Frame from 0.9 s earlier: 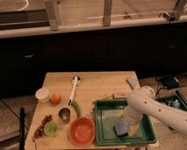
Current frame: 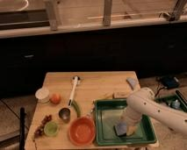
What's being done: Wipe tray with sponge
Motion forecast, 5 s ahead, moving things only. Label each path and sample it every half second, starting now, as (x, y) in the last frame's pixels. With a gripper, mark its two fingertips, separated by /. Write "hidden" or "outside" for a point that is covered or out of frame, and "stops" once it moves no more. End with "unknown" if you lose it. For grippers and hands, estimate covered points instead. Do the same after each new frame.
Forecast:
robot's right gripper: (129, 136)/(120, 121) (129, 136)/(120, 121) (131, 139)/(119, 119) (130, 138)/(120, 122) (126, 131)/(124, 127) (126, 126)/(125, 125) (123, 125)/(122, 124) (123, 130)/(122, 129) (128, 127)/(127, 125) (120, 126)/(119, 125) (126, 130)/(125, 129)

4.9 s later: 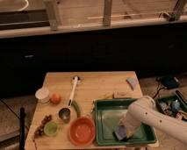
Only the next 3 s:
blue sponge: (121, 133) (127, 130) (123, 129) (122, 129) (125, 131) (125, 129) (125, 129)
robot's right gripper: (124, 130)/(123, 129) (130, 126)/(129, 125) (123, 125)/(122, 123) (124, 129)/(123, 128) (127, 127)/(126, 126) stops

